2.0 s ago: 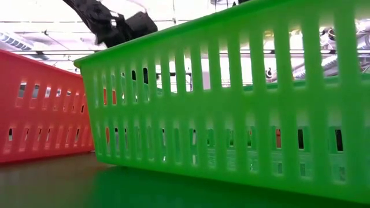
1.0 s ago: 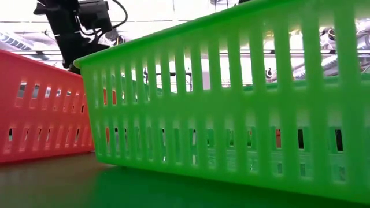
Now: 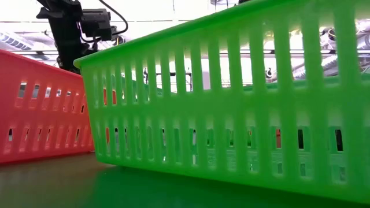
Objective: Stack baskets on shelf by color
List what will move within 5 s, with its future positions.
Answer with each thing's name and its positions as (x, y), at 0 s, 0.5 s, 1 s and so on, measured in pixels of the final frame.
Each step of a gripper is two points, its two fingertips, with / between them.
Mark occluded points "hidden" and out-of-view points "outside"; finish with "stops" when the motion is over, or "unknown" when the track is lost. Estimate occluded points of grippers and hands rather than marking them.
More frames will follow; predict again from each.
red slotted plastic basket: (276, 132) (276, 132) (276, 132) (276, 132) (276, 132) (276, 132) (276, 132) (276, 132) (276, 130) (275, 129) (237, 82)
robot's left gripper: (83, 95)/(84, 95) (87, 96)/(87, 96) (88, 102)/(88, 103) (82, 105)/(83, 105) (80, 105)/(80, 106) (107, 84)/(107, 84) (126, 66)/(126, 66) (125, 66)/(126, 66) (125, 66)/(126, 66) (128, 65)/(128, 65) (133, 51)/(134, 51)
robot's right gripper: (213, 30)/(213, 31) (213, 30)/(213, 31) (213, 30)/(213, 30) (213, 30)/(213, 30) (213, 30)/(213, 30) (221, 44)/(221, 44) (249, 74)/(249, 74) (276, 90)/(272, 88) (284, 112)/(276, 109) (279, 119)/(278, 119) (243, 82)/(243, 82)

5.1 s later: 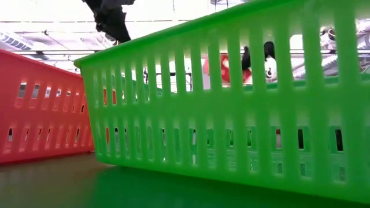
red slotted plastic basket: (227, 70) (186, 30) (160, 52) (160, 80) (159, 83) (155, 84) (154, 89) (154, 88) (154, 93) (154, 101) hidden
robot's left gripper: (132, 47)/(132, 47) (126, 34)/(126, 34) (123, 36)/(123, 36) stops
robot's right gripper: (235, 70)/(234, 70) (189, 29)/(189, 29) (156, 51)/(156, 51) (163, 78)/(163, 78) (162, 83)/(162, 83) (155, 79)/(155, 79) (157, 96)/(157, 96) (149, 75)/(149, 75) (161, 91)/(162, 91) (162, 95)/(163, 94) (161, 95)/(163, 93)

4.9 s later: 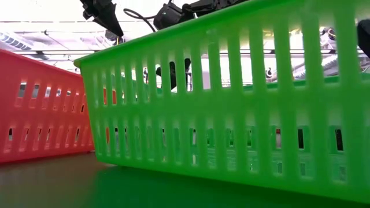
robot's left gripper: (123, 36)/(123, 36) (122, 37)/(122, 37) (115, 56)/(115, 56) (121, 77)/(121, 78) (131, 92)/(131, 95) (130, 96)/(129, 102) (127, 101)/(127, 104) stops
robot's right gripper: (161, 95)/(163, 93) (157, 72)/(160, 70) (194, 43)/(196, 42) (210, 63)/(210, 62) (208, 70)/(208, 70) stops

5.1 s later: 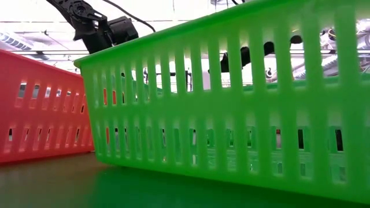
green slotted plastic basket: (228, 140) (228, 140) (228, 140) (228, 140) (228, 140) (228, 140) (228, 140) (228, 140) (228, 140) (228, 140) (225, 125)
robot's left gripper: (126, 102)/(128, 104) (126, 102)/(128, 104) (126, 100)/(129, 103) (128, 60)/(131, 60) (122, 21)/(121, 18) outside (202, 27)/(200, 25) (217, 87)/(210, 89) (211, 102)/(206, 106) (209, 102)/(206, 103) (213, 112)/(208, 115)
robot's right gripper: (208, 70)/(208, 70) (208, 70)/(208, 70) (208, 70)/(208, 70) (209, 74)/(209, 74) (217, 45)/(217, 46) (236, 23)/(235, 26) (256, 54)/(252, 58) (267, 69)/(262, 70) (261, 69)/(257, 70) stops

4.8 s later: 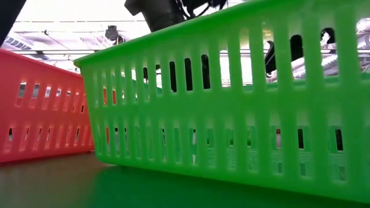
green slotted plastic basket: (228, 140) (220, 102) (190, 46) (159, 27) (141, 35) (134, 55) (131, 80) (129, 95) (128, 99) stops
robot's left gripper: (212, 106)/(206, 110) (203, 100)/(203, 100) (173, 36)/(173, 36) (142, 14)/(141, 14) (129, 29)/(128, 29) (126, 43)/(125, 43) (121, 73)/(121, 73) (116, 84)/(116, 84) stops

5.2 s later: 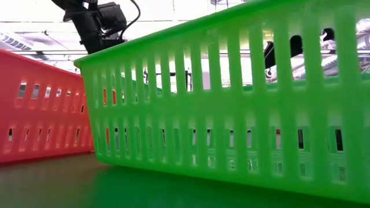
robot's left gripper: (116, 86)/(114, 87) (117, 85)/(115, 87) (125, 73)/(124, 73) (124, 51)/(121, 50) (120, 30)/(116, 28) (121, 26)/(117, 25) (125, 22)/(121, 20) (133, 20)/(130, 17) (145, 26)/(142, 25) (150, 24)/(148, 22) (150, 24)/(147, 23)
robot's right gripper: (257, 65)/(254, 66) (257, 65)/(254, 66) (254, 62)/(252, 63) (257, 48)/(254, 53) (302, 29)/(293, 37) outside outside (366, 96)/(351, 96) (361, 89)/(333, 86) (342, 100)/(331, 98) (337, 77)/(315, 73)

